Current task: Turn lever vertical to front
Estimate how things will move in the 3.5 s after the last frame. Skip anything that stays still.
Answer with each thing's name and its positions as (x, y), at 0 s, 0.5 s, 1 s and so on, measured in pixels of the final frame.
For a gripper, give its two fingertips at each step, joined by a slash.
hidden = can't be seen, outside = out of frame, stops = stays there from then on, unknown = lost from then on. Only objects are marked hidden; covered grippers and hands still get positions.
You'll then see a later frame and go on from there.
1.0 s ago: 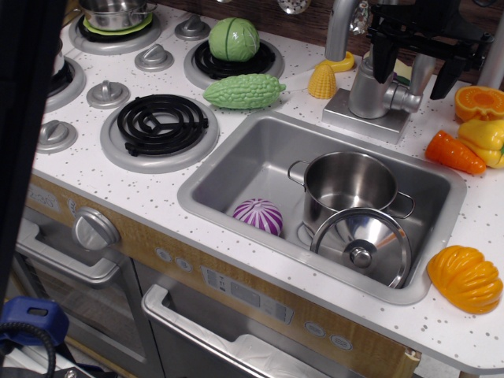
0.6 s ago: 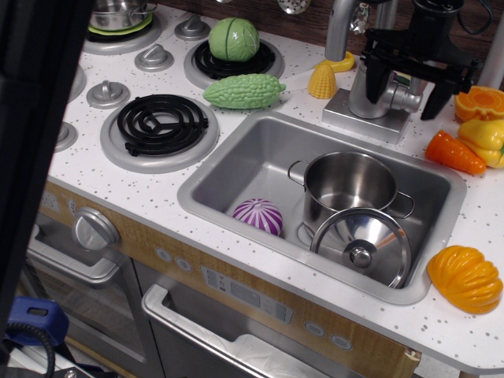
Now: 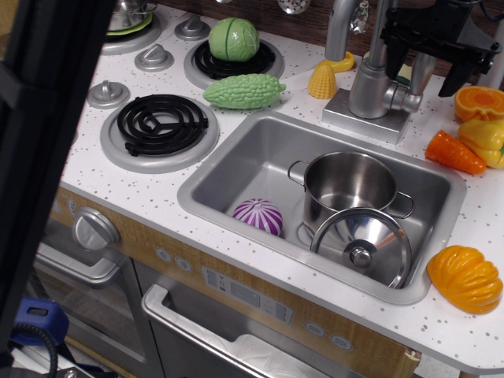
silver faucet lever: (418, 80) (418, 80) (419, 81) (416, 87) (415, 89) (412, 96) (411, 101) (410, 103)
black robot gripper: (391, 78)/(443, 96) (401, 73)/(451, 91) (406, 74)/(436, 87) (400, 85)/(430, 96) (398, 91)/(428, 100) (394, 105)/(424, 111) (392, 113)/(421, 119) (391, 116)/(420, 122)

